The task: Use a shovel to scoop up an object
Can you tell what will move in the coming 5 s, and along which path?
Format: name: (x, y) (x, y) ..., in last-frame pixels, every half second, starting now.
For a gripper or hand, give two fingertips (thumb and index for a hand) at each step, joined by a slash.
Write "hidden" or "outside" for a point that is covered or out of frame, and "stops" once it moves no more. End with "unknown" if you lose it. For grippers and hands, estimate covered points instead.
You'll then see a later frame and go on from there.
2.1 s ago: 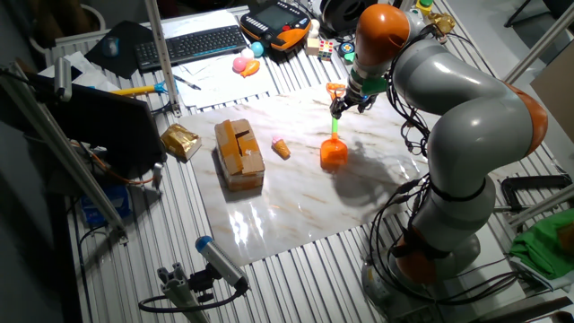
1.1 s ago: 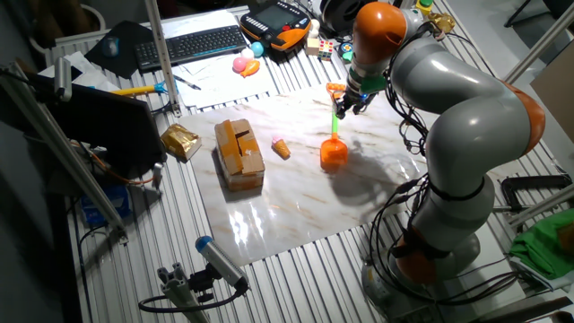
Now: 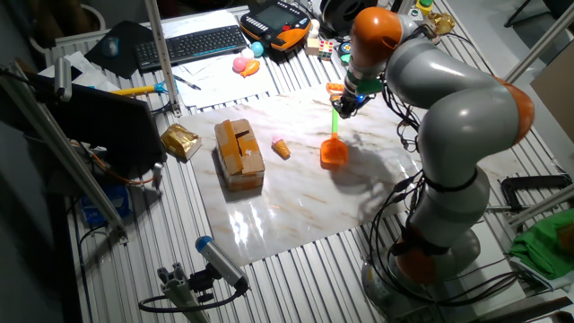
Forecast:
robot gripper: (343, 118)/(348, 113) (341, 118)/(346, 115) (341, 119)/(346, 116) (341, 119)/(346, 117) (341, 119)/(346, 117) (341, 118)/(346, 117) (340, 118)/(345, 117) (339, 116)/(344, 117) (336, 116)/(343, 117) (333, 116)/(343, 118) (329, 116)/(345, 119)

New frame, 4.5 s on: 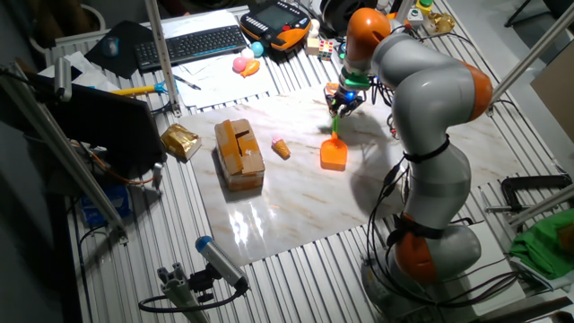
orange toy shovel with green handle: (335, 129) (335, 129) (335, 129) (335, 129) (335, 129) (335, 129) (335, 129) (335, 129) (337, 127) (339, 123) (343, 120)
robot gripper: (333, 116)/(343, 118) (329, 116)/(345, 119) (326, 117)/(345, 120) (325, 118)/(345, 121) (325, 119)/(345, 123) (325, 120)/(345, 123) (326, 121)/(343, 124) (330, 122)/(340, 123) (334, 120)/(340, 121) (339, 116)/(345, 117) (345, 110)/(352, 112)

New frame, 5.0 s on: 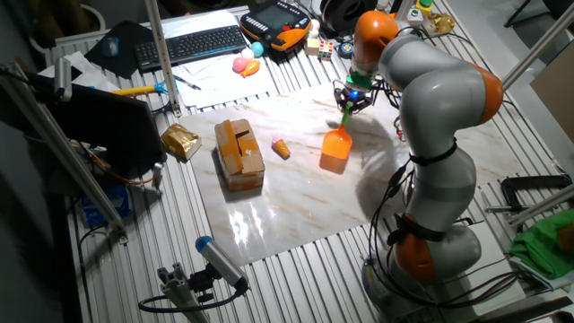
robot gripper: (345, 110)/(352, 112) (344, 109)/(351, 112) (344, 107)/(350, 111) (347, 105)/(352, 109) (349, 105)/(354, 109) (351, 104)/(355, 109) (351, 105)/(355, 110) (349, 106)/(353, 111) (346, 108)/(350, 113) (343, 110)/(346, 116) (339, 115)/(343, 121)

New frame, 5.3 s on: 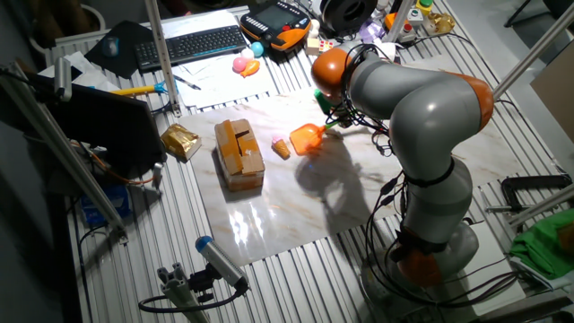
orange toy shovel with green handle: (331, 125) (332, 125) (333, 125) (331, 126) (329, 128) (328, 131) (325, 134) (322, 136) (319, 138) (315, 141) (311, 143)
toy ice cream cone: (281, 147) (281, 147) (281, 147) (281, 147) (281, 147) (281, 147) (280, 148) (277, 150) (273, 151) (270, 152) (266, 153)
robot gripper: (337, 118)/(341, 124) (338, 118)/(341, 124) (338, 119)/(341, 124) (336, 121)/(339, 126) (333, 124)/(337, 129) (331, 127)/(334, 132) (329, 130)/(332, 136) (326, 133)/(328, 138) (323, 135)/(326, 140) (320, 137)/(323, 142) (317, 140)/(319, 145)

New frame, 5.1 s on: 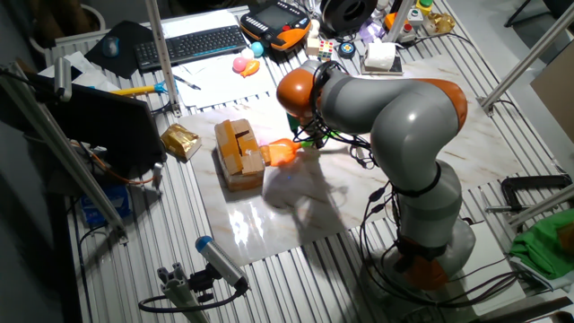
orange toy shovel with green handle: (310, 144) (308, 145) (305, 146) (307, 145) (312, 135) (317, 125) stops
toy ice cream cone: (265, 153) (265, 153) (265, 153) (274, 153) (280, 145) (290, 137) stops
robot gripper: (317, 140)/(318, 145) (315, 141)/(316, 147) (313, 142)/(314, 148) (312, 142)/(314, 148) (319, 130)/(322, 136) (326, 119)/(328, 126) stops

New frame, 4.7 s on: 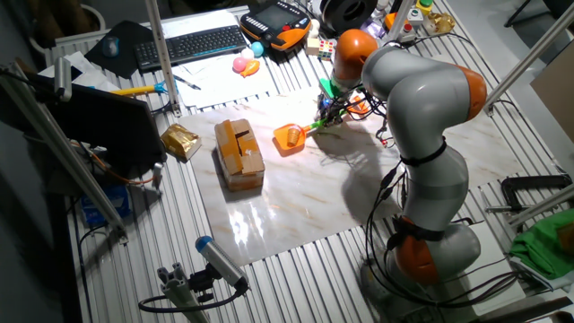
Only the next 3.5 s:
robot gripper: (324, 120)/(326, 126) (323, 121)/(326, 127) (322, 122)/(326, 128) (317, 121)/(328, 131) (323, 117)/(337, 128) (333, 113)/(347, 124) (340, 110)/(355, 118) (337, 109)/(354, 116)
human hand: outside outside outside outside outside outside (205, 10)/(201, 18) (216, 17)/(215, 27)

